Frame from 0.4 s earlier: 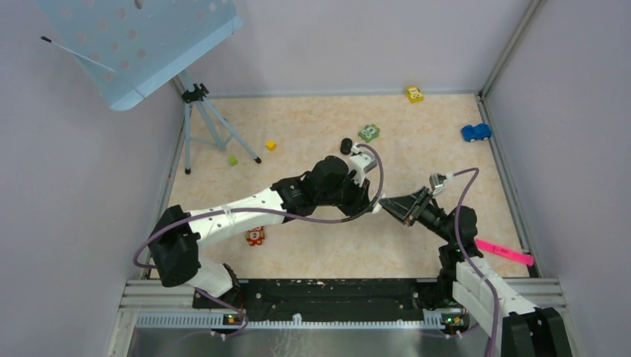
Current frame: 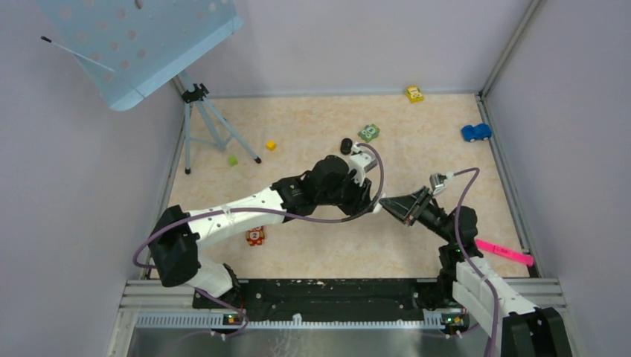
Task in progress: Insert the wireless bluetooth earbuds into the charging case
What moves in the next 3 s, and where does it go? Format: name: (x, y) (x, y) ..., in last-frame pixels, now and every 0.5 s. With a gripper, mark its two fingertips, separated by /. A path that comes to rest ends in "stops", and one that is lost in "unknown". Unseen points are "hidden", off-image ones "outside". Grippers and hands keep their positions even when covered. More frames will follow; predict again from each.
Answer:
white earbud charging case: (378, 205) (367, 195) (356, 184) (349, 191) (348, 202) (351, 206) (352, 206)
robot's left gripper: (369, 205)/(374, 209) (365, 196)/(376, 204) (316, 175)/(340, 178) (292, 176)/(318, 173) (291, 176)/(318, 175) (295, 177)/(321, 176) (277, 163)/(306, 160)
robot's right gripper: (380, 199)/(380, 201) (380, 199)/(380, 201) (361, 181)/(361, 183) (347, 185)/(348, 188) (351, 199)/(353, 202) (356, 197)/(365, 206) (406, 173)/(431, 185)

